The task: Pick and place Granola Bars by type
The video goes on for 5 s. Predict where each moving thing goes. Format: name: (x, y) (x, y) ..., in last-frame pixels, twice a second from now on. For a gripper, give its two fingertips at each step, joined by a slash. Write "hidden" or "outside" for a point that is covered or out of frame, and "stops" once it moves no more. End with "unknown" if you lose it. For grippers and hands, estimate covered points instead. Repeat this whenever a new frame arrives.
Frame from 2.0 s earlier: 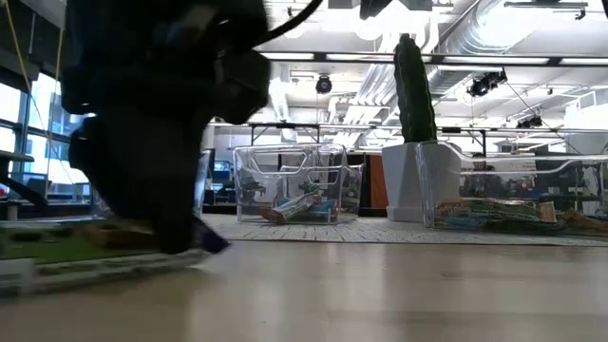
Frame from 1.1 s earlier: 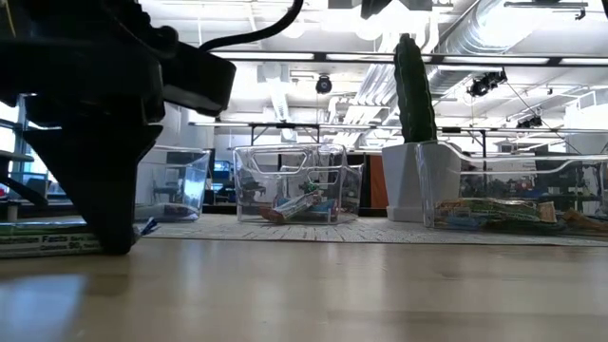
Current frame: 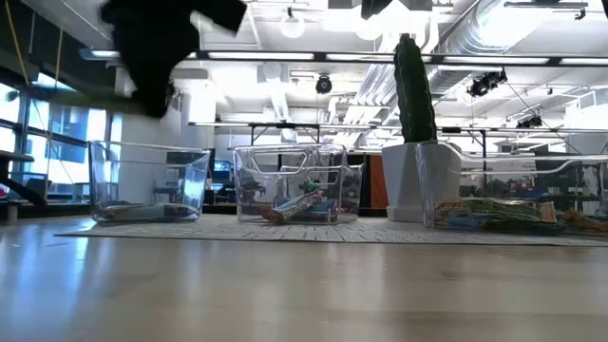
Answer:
green granola bar: (110, 101) (137, 129) (148, 156) (150, 183) (152, 210) stops
robot's left gripper: (157, 117)/(159, 124) (196, 96)/(202, 101) (181, 173)/(186, 178) (175, 181)/(182, 187) (148, 136)/(160, 141) (120, 72)/(136, 69) outside outside outside outside outside
robot's right gripper: (375, 17)/(368, 19) (414, 46)/(406, 47) (457, 156)/(445, 150) (461, 178)/(449, 172) (457, 177)/(446, 172) (445, 175)/(435, 170) (425, 169)/(416, 164) (420, 168)/(411, 163) (410, 164)/(402, 159) (401, 160)/(392, 156) (401, 160)/(392, 156)

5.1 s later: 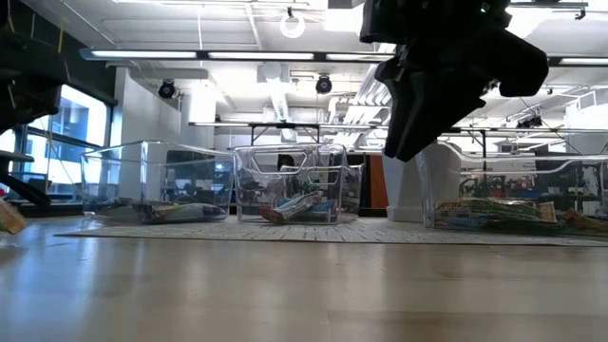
tan granola bar: (3, 217) (109, 186) (263, 112) (384, 72) (447, 78) (456, 117) (467, 153) (484, 185) (497, 210) stops
robot's left gripper: outside (100, 197)/(113, 188) (320, 101)/(327, 90) (368, 69)/(373, 62) (472, 84)/(480, 80) (457, 127)/(465, 126) (460, 132)/(475, 129) (340, 34)/(347, 27) (215, 25)/(214, 13) (184, 49)/(181, 37) (178, 84)/(172, 73)
robot's right gripper: (400, 160)/(391, 155) (401, 155)/(391, 151) (437, 41)/(422, 46) outside/(472, 6) outside/(515, 2) outside outside outside outside outside (586, 23)/(559, 34)

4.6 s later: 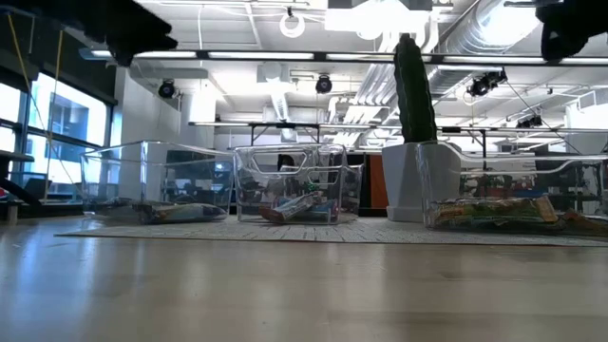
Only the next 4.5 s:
robot's left gripper: (180, 45)/(175, 32) (177, 92)/(170, 81) (171, 109)/(162, 99) (169, 115)/(159, 105) (153, 141)/(140, 136) (150, 87)/(136, 73) (149, 79)/(135, 65) stops
robot's right gripper: outside (588, 24)/(561, 36) (566, 33)/(544, 43) (553, 41)/(535, 50) stops

